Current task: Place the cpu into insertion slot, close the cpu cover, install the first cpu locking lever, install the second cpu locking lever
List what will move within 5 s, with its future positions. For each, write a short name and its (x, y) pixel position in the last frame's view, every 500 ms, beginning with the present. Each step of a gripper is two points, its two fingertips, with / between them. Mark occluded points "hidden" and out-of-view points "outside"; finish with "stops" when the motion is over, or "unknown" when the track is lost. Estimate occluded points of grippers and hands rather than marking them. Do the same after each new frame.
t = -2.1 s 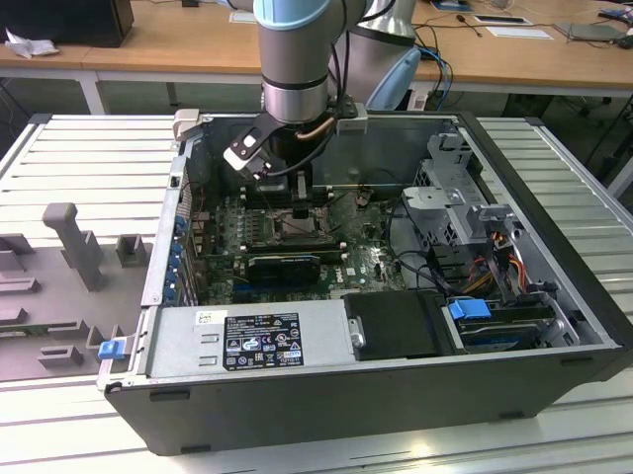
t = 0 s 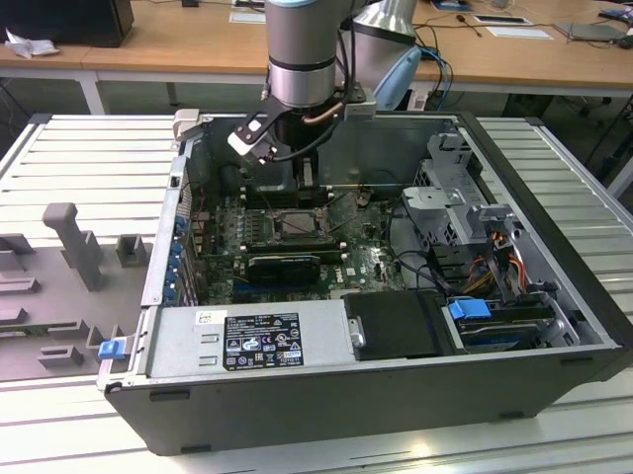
gripper: (305, 218)/(305, 218) (305, 216)/(305, 216) (306, 214)/(305, 214) (306, 211)/(306, 211) (306, 209)/(306, 209) (306, 206)/(306, 206) (306, 202)/(306, 202) (307, 200)/(306, 199) (313, 197)/(313, 197) (315, 195)/(314, 194) (323, 194)/(323, 194)

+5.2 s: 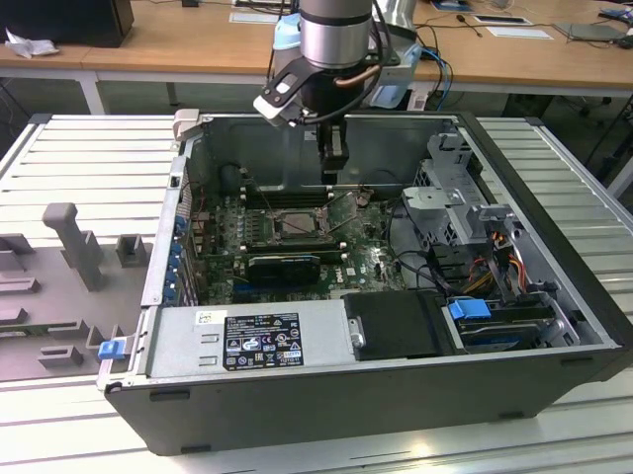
gripper: (329, 194)/(329, 194) (334, 194)/(334, 194) (339, 194)/(339, 194) (343, 194)/(343, 194) (348, 194)/(348, 193) (353, 193)/(353, 193) (361, 193)/(361, 193) (365, 193)/(365, 192) (372, 192)/(372, 192) (378, 192)/(378, 192) (384, 192)/(384, 191)

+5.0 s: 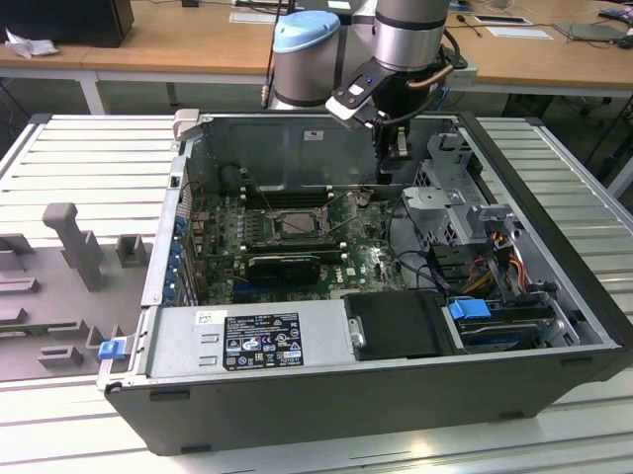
metal CPU socket cover: (339, 211) (339, 211) (339, 211) (339, 211) (339, 211) (339, 211) (339, 211) (337, 211) (327, 207) (319, 209) (309, 212)
gripper: (384, 192)/(384, 191) (388, 192)/(387, 191) (385, 192)/(385, 191) (382, 199)/(382, 199) (382, 207)/(381, 206) (380, 214)/(380, 214) (374, 220)/(374, 220) (364, 218)/(364, 218) (349, 219)/(349, 219) (330, 221)/(329, 220) (315, 225)/(315, 225)

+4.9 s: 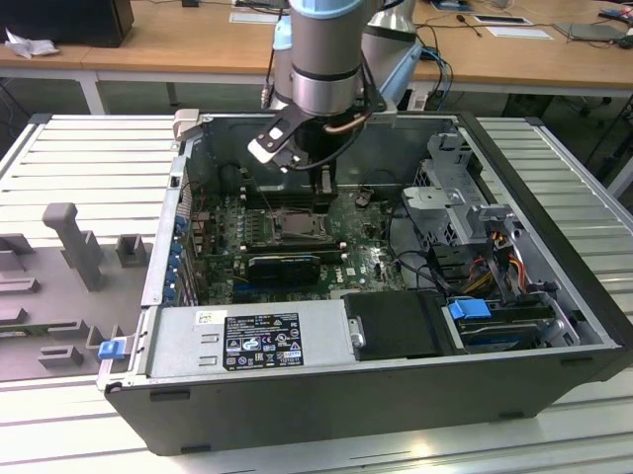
metal CPU socket cover: (311, 210) (301, 218) (299, 221) stops
gripper: (317, 224)/(317, 224) (303, 230)/(303, 230) (292, 234)/(291, 234) (289, 237)/(289, 237) (294, 237)/(294, 237) (295, 229)/(295, 228) (294, 229)/(294, 229) (303, 229)/(303, 229) (304, 229)/(304, 228) (304, 225)/(304, 225) (304, 223)/(304, 223)

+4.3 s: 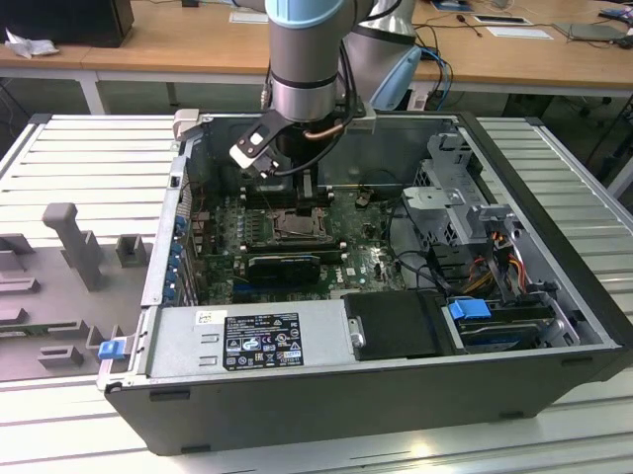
gripper: (304, 226)/(304, 226) (304, 224)/(304, 224) (304, 222)/(304, 221) (305, 216)/(305, 216) (305, 211)/(305, 210) (305, 206)/(305, 206) stops

